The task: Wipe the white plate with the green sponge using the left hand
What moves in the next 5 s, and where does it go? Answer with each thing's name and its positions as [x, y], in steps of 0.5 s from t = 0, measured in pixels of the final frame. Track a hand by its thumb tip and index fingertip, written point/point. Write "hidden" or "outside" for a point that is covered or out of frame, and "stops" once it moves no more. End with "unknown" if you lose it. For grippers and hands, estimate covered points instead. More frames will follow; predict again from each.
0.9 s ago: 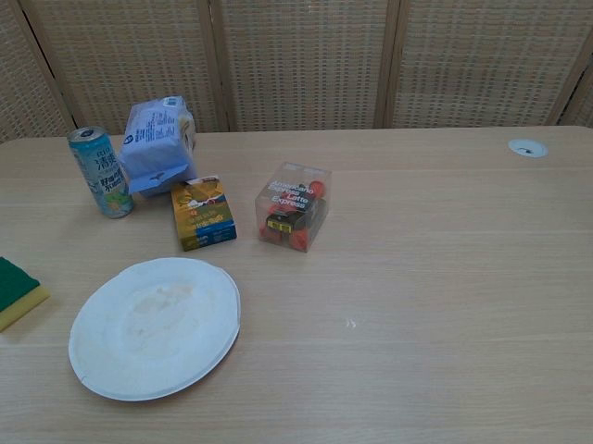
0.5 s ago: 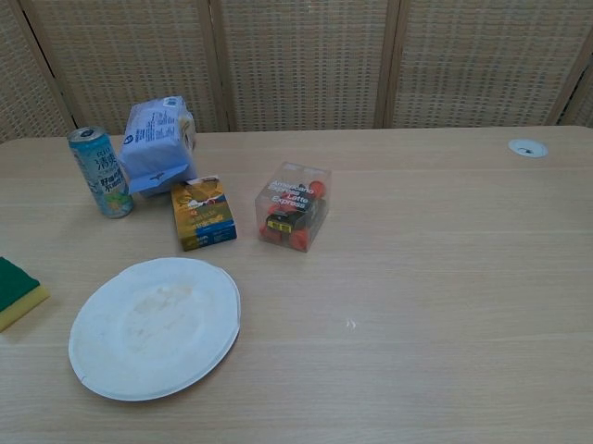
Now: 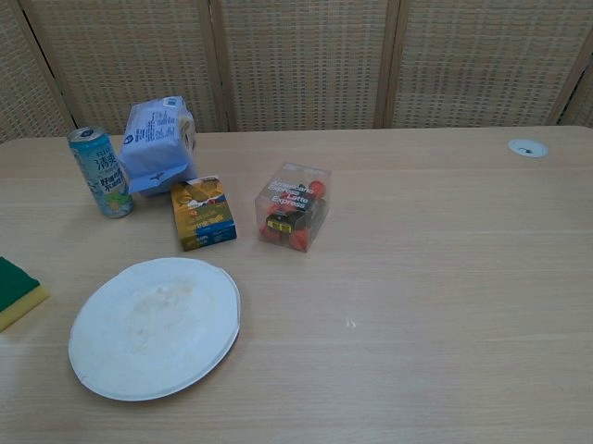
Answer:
green and yellow sponge: [4, 293] [4, 293] [5, 293] [29, 280] [120, 240] [175, 273] [172, 289] [155, 280] [157, 292] [153, 275] [153, 288]
left robot hand: outside [0, 301]/[32, 242] [0, 317]/[34, 264] [18, 308]/[47, 258] [104, 267]/[137, 208] [169, 291]/[190, 243] [168, 306]/[189, 262] [149, 298]/[177, 256] [154, 314]/[180, 271] [145, 298]/[176, 256] [148, 312]/[177, 271]

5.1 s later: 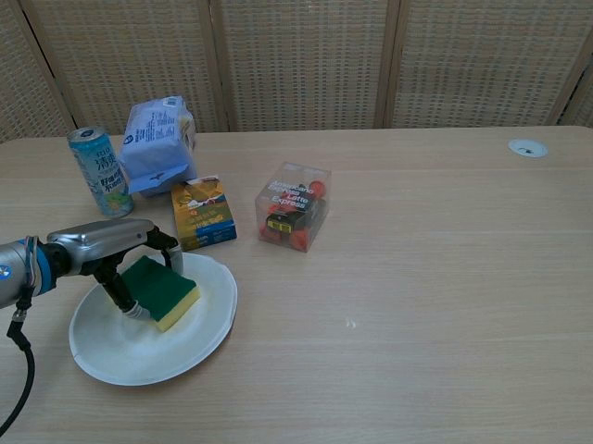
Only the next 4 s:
green and yellow sponge: [154, 292] [166, 265] [178, 281] [171, 290] [186, 278] [172, 279] [87, 236] [38, 281] [26, 315]
white paper plate: [153, 318] [157, 321] [159, 321] [158, 322] [157, 327] stops
left robot hand: [149, 317]/[178, 276] [161, 288]/[187, 246] [174, 305]/[200, 264] [167, 314]/[194, 272] [183, 301]/[209, 258] [169, 303]/[196, 260] [84, 258]/[117, 210] [25, 293]/[70, 215] outside

